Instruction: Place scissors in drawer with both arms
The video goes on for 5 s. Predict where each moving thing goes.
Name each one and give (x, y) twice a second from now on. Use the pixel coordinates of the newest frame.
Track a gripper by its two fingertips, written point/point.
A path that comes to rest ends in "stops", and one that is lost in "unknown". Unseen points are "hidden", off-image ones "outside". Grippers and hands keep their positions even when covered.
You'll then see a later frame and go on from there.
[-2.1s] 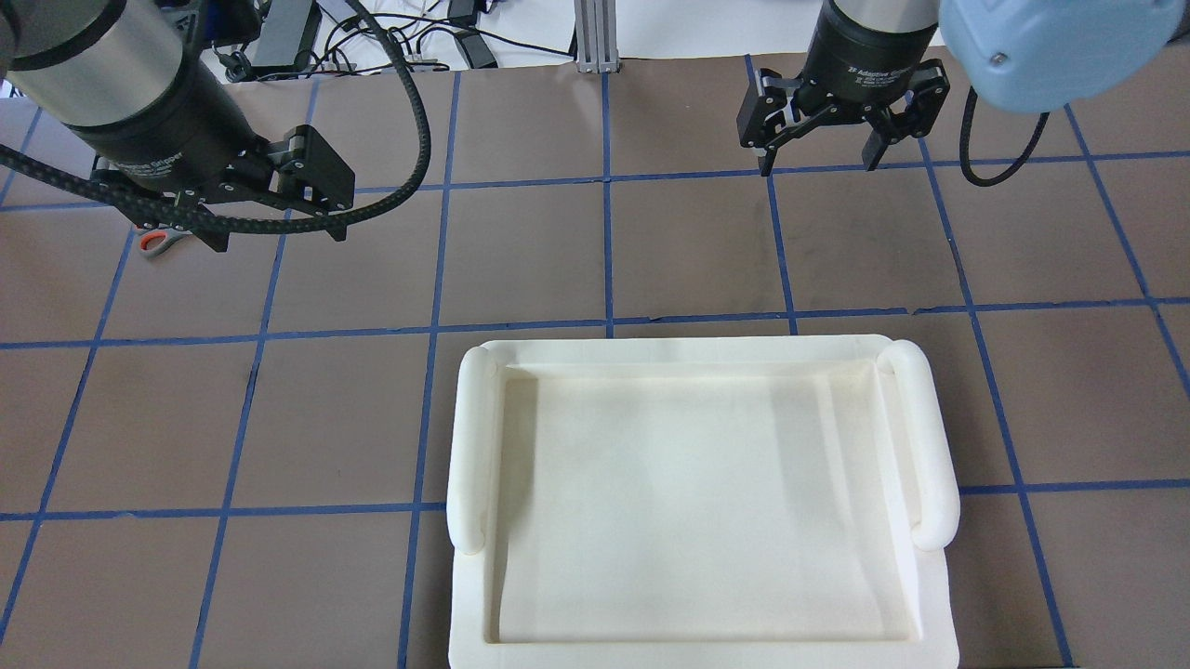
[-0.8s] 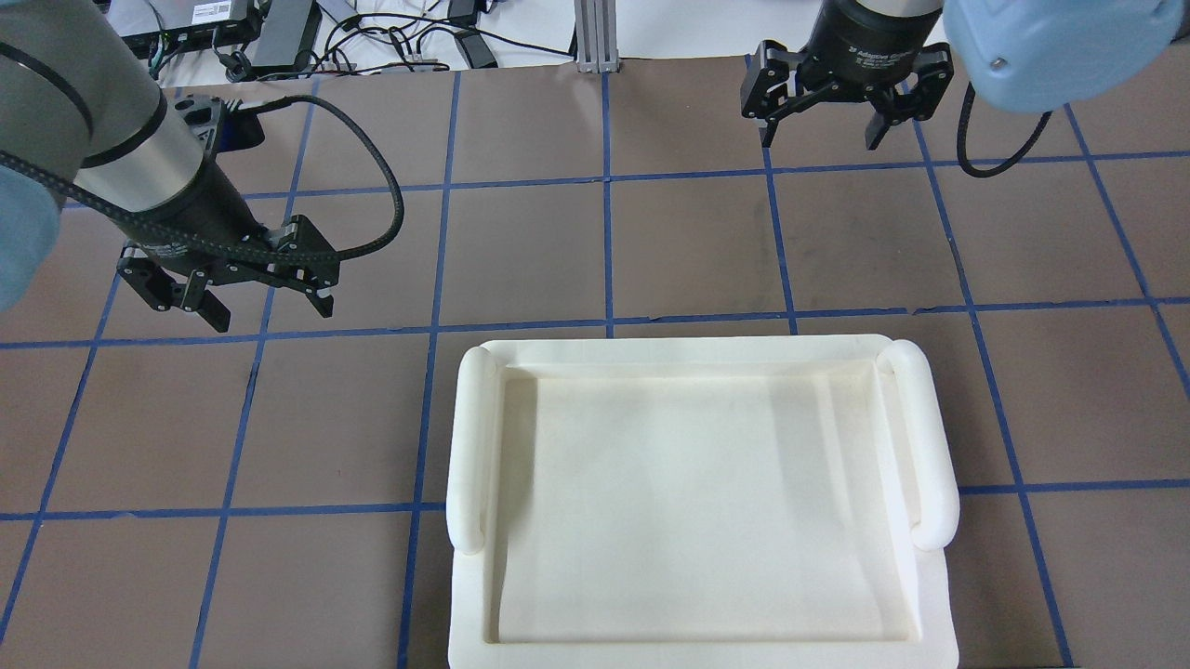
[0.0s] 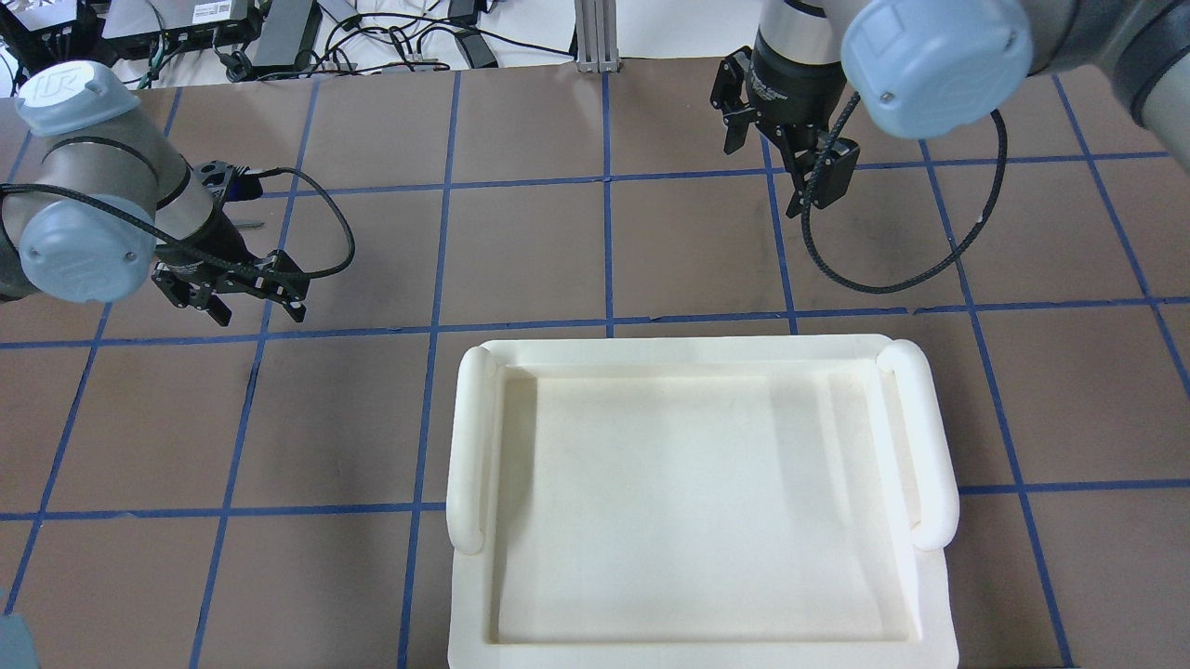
robot's left gripper: (232, 320)/(300, 316) (176, 273)/(231, 288) (168, 219)/(196, 260) (192, 194)/(193, 247) (207, 198)/(196, 249) (199, 204)/(188, 254) (195, 204)/(186, 254) (199, 207)/(189, 255) (201, 211)/(192, 256) (204, 215)/(194, 259) (205, 221)/(198, 256)
robot's right gripper: (735, 153)/(792, 211) (686, 215)/(714, 275) (659, 262)/(674, 320) (646, 289)/(659, 344) (648, 307)/(660, 361) (650, 315)/(662, 366) (653, 325)/(665, 375) (655, 334)/(667, 384) stops

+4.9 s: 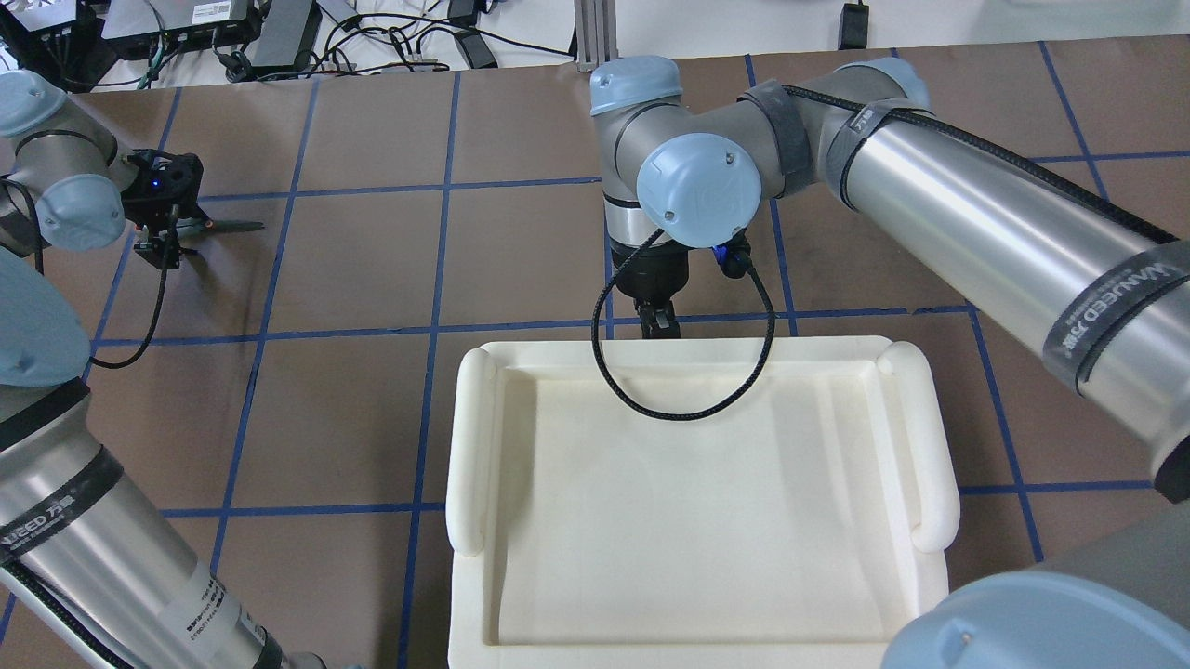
orange-handled scissors: (193, 230) (189, 236) (184, 234) (174, 229) (181, 212) (210, 201) (248, 215) (273, 227) (283, 235) (292, 242) (295, 245)
wooden drawer with white handle: hidden hidden (665, 413) (663, 398) (663, 381) (664, 367) (662, 357) (661, 345) (661, 336) (661, 326) (660, 320)
robot's left gripper: (204, 219)/(197, 257) (204, 230)/(201, 249) (199, 229)/(195, 248) (188, 224)/(186, 244) (203, 204)/(198, 225) (238, 196)/(227, 220) (282, 205)/(269, 235) (302, 222)/(289, 255) (305, 226)/(292, 259) (318, 235)/(307, 269) (320, 237)/(310, 270)
robot's right gripper: (654, 343)/(667, 392) (647, 320)/(661, 371) (639, 299)/(656, 351) (632, 276)/(655, 328) (628, 260)/(652, 311) (630, 244)/(655, 295) (626, 235)/(654, 285) (623, 227)/(652, 275) (626, 221)/(656, 267) (623, 210)/(653, 257) (623, 207)/(652, 253)

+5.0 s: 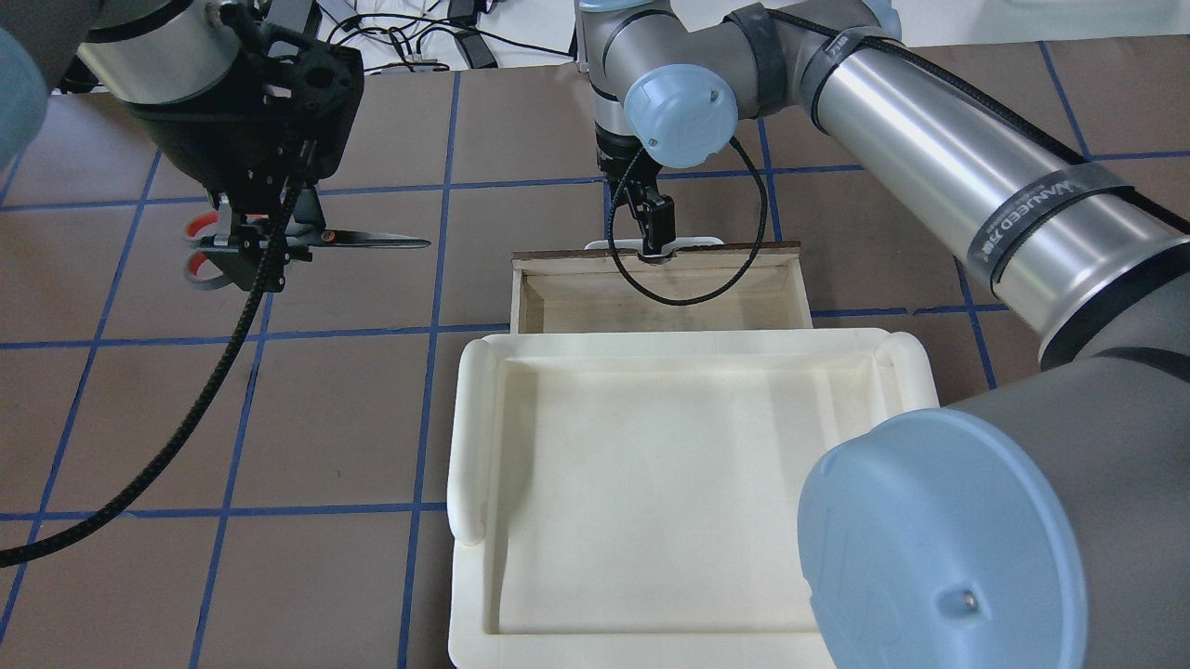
orange-handled scissors: (296, 245) (299, 249) (302, 250) (307, 252) (354, 253) (461, 256) (578, 272) (631, 303) (652, 322) (660, 331) (660, 331)
robot's left gripper: (321, 237)/(310, 270) (322, 242)/(313, 275) (324, 244)/(317, 277) (328, 245)/(322, 277) (361, 245)/(356, 276) (480, 250)/(477, 279) (587, 265)/(586, 292) (644, 301)/(644, 326) (667, 319)/(667, 344) (668, 303)/(669, 356) (653, 269)/(665, 337)
robot's right gripper: (623, 206)/(653, 253) (625, 200)/(655, 247) (621, 189)/(651, 236) (625, 169)/(658, 219) (673, 118)/(740, 156) (745, 94)/(830, 116) (770, 92)/(863, 91) (786, 107)/(879, 97) (796, 103)/(889, 93) (797, 113)/(891, 103) (793, 123)/(888, 117)

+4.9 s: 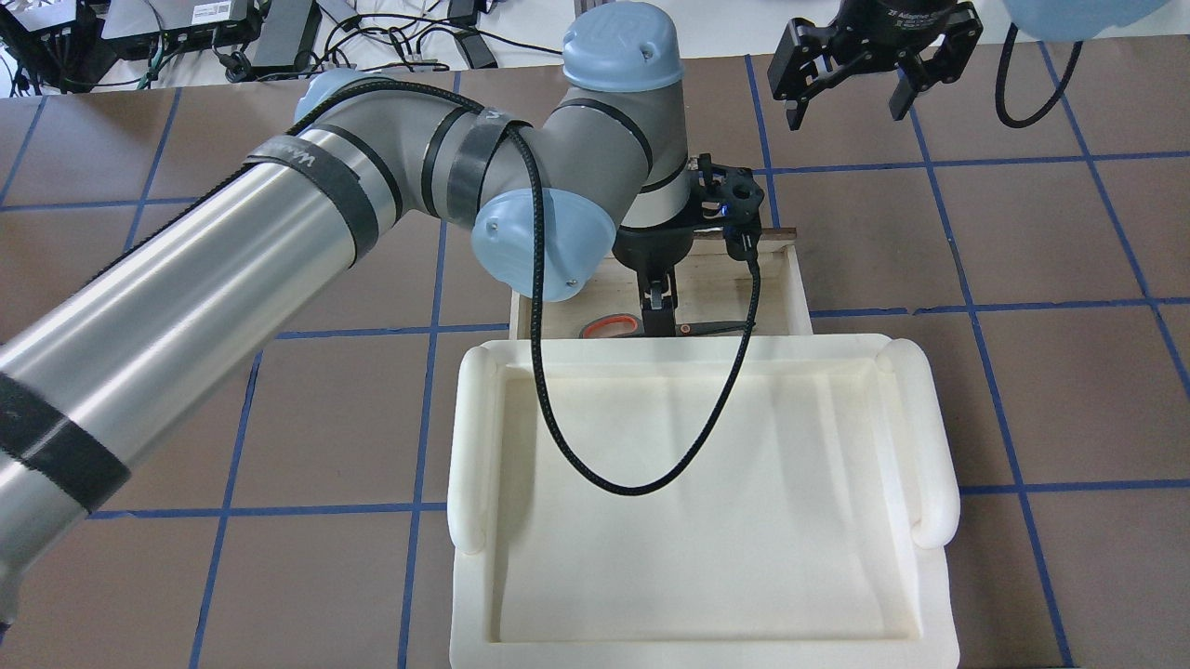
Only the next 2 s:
robot's left gripper: (660, 278)/(666, 346) (605, 223)/(653, 286) (467, 164)/(549, 204) (330, 205)/(435, 223) (246, 195)/(358, 199)
robot's right gripper: (795, 122)/(889, 114) (790, 129)/(885, 127) (795, 135)/(892, 132) (816, 135)/(915, 128) (814, 139)/(913, 134)

